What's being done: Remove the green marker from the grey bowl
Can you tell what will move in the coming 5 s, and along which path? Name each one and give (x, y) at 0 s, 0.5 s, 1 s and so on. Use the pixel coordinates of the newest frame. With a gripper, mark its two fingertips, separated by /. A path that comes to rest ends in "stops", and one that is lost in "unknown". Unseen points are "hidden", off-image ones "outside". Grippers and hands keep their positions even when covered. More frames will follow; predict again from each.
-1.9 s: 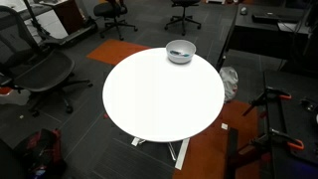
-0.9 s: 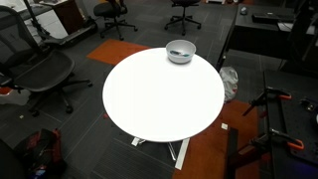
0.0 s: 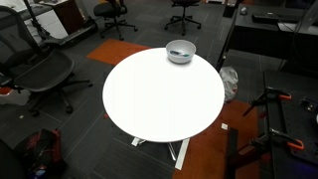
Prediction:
gripper: (233, 8)/(228, 16) (214, 10)/(206, 18) (204, 14)/(197, 21) (195, 23)/(188, 30) (189, 31)/(183, 38) (186, 37)/(179, 44) (183, 41)/(177, 49) (183, 46)/(176, 53) (181, 50)/(177, 55) (180, 53)/(178, 55) (178, 50)/(177, 51)

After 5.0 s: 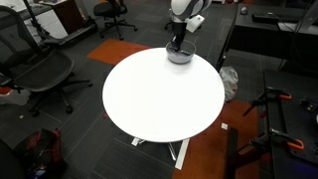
green marker: (180, 51) (179, 37) (179, 30) (172, 41) (166, 52) (162, 63) (160, 70) (159, 76) (159, 79) (157, 84) (157, 84)
gripper: (178, 50)/(177, 51) (178, 36)/(176, 38) (176, 29)/(175, 30) (169, 37)/(168, 39) (163, 50)/(162, 53) (159, 62)/(158, 64) (157, 69)/(156, 71) (157, 74)/(156, 76) (157, 73)/(153, 80) (154, 61)/(147, 73) (159, 52)/(153, 66)

